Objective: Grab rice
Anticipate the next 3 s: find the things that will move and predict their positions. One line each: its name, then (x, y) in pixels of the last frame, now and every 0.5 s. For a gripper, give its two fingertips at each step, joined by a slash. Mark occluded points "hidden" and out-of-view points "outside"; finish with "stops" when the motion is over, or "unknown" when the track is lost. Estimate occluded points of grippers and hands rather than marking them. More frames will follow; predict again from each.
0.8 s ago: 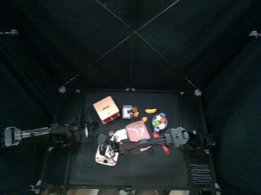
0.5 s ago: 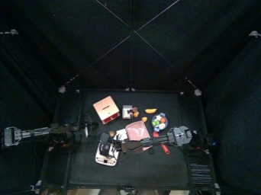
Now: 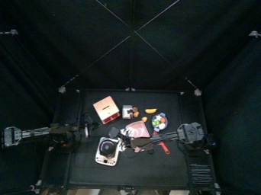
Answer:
robot's right gripper: (119, 141)/(124, 132) (124, 139)/(129, 131) (121, 139)/(126, 131) (123, 140)/(126, 132) (122, 141)/(125, 133) (123, 141)/(126, 133) (122, 143)/(125, 135)

